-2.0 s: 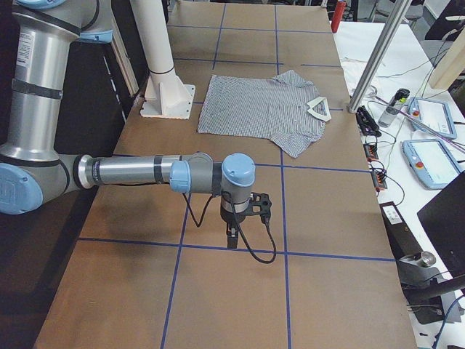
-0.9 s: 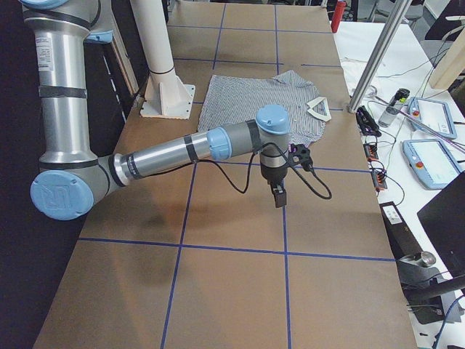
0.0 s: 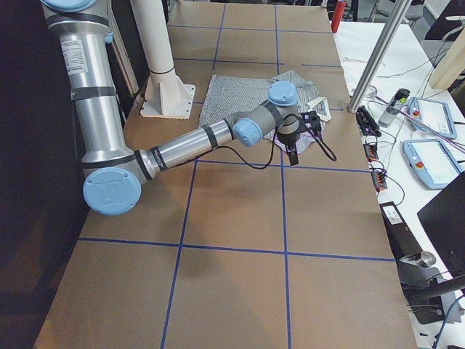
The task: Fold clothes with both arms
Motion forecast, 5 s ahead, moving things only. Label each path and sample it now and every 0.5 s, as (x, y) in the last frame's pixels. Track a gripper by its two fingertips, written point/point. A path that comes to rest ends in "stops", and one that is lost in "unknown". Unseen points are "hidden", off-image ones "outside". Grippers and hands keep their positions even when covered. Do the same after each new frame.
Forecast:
robot's right gripper: (289, 145)/(294, 164) (300, 138)/(301, 151) (297, 145)/(298, 155) (295, 149)/(295, 157) (295, 151)/(295, 159) (295, 153)/(295, 158) (297, 149)/(297, 149) (295, 125)/(295, 125) (291, 107)/(291, 107) (290, 100)/(287, 105) (293, 101)/(293, 113)

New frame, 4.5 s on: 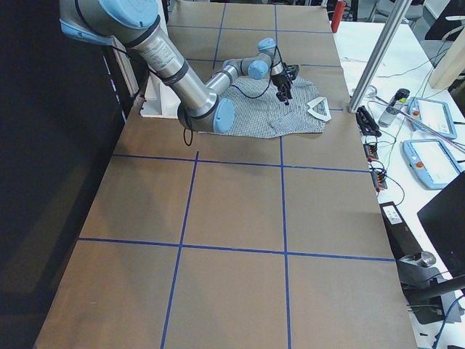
robot's left gripper: outside outside (288, 10)/(286, 13) (294, 43)/(294, 47) (298, 58)/(298, 63) (294, 67)/(294, 71) (291, 70)/(291, 74) (292, 73)/(292, 73) (294, 74)/(294, 74) (288, 86)/(288, 86) (290, 91)/(290, 92)
robot's right gripper: (290, 100)/(288, 105) (294, 102)/(294, 114) (296, 124)/(300, 139) (290, 138)/(295, 155) stops

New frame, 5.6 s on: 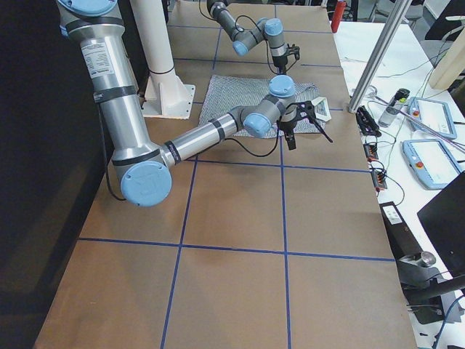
robot's left gripper: (285, 81)/(285, 88) (269, 68)/(267, 76) (246, 70)/(243, 76) (223, 75)/(222, 81) (217, 75)/(216, 80) (215, 73)/(215, 79) (214, 74)/(214, 79) stops
robot's right gripper: (287, 131)/(291, 148) (262, 113)/(263, 130) (229, 109)/(225, 124) (210, 114)/(205, 128) stops

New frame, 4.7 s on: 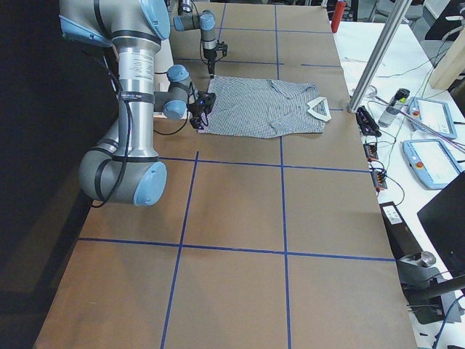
striped polo shirt: (261, 108) (261, 108) (261, 108) (261, 108) (261, 108) (261, 108) (261, 107) (260, 106) (248, 100) (250, 101) (255, 104)
robot's left gripper: (213, 76)/(212, 80) (213, 77)/(212, 80) (212, 78)/(212, 78) (212, 76)/(212, 76) (211, 76)/(211, 76) (211, 76)/(211, 76) (211, 76)/(211, 76) (211, 76)/(211, 76) (202, 55)/(202, 55) (200, 40)/(200, 40) (228, 40)/(228, 40)
robot's right gripper: (207, 115)/(202, 129) (207, 115)/(202, 129) (207, 115)/(202, 129) (203, 117)/(197, 129) (202, 122)/(198, 129) (202, 127)/(198, 133) (200, 130)/(198, 134) (199, 130)/(199, 131) (194, 114)/(194, 114) (187, 96)/(187, 96) (222, 92)/(222, 92)

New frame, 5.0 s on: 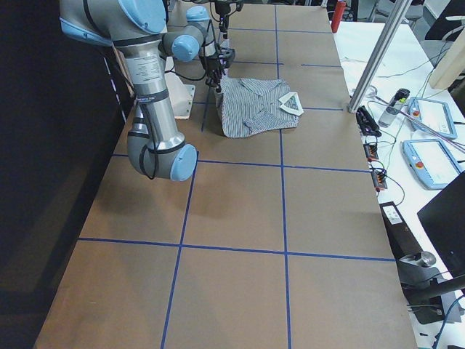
striped polo shirt: (255, 104) (261, 104) (266, 104) stops
robot's left gripper: (226, 40)/(226, 40) (257, 45)/(257, 45) (277, 60)/(277, 60) (283, 71)/(283, 71) (283, 72)/(283, 72) (282, 64)/(280, 71) (265, 59)/(261, 67) (246, 69)/(245, 75) (240, 79)/(240, 82) stops
robot's right gripper: (219, 92)/(219, 92) (260, 99)/(260, 99) (281, 109)/(281, 109) (288, 120)/(288, 120) (292, 125)/(292, 125) (293, 121)/(291, 128) (291, 118)/(290, 130) stops

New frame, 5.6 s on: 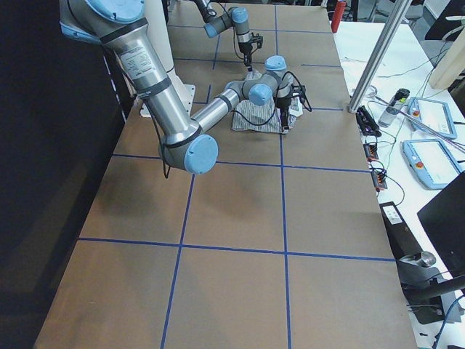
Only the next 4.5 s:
striped polo shirt: (265, 104) (277, 97) (289, 90) (293, 88) (292, 88) (292, 88) (292, 88) (290, 91) (286, 97) (283, 103)
robot's left gripper: (250, 72)/(250, 72) (280, 66)/(280, 66) (309, 66)/(309, 66) (311, 59)/(309, 63) (310, 53)/(306, 63) (309, 53)/(306, 62) stops
robot's right gripper: (287, 116)/(286, 129) (286, 117)/(286, 130) (287, 115)/(285, 129) (285, 109)/(281, 122) (291, 101)/(286, 108) (293, 101)/(288, 108) (293, 103)/(289, 110) (292, 104)/(291, 107) (285, 110)/(285, 111) (268, 120)/(268, 121)

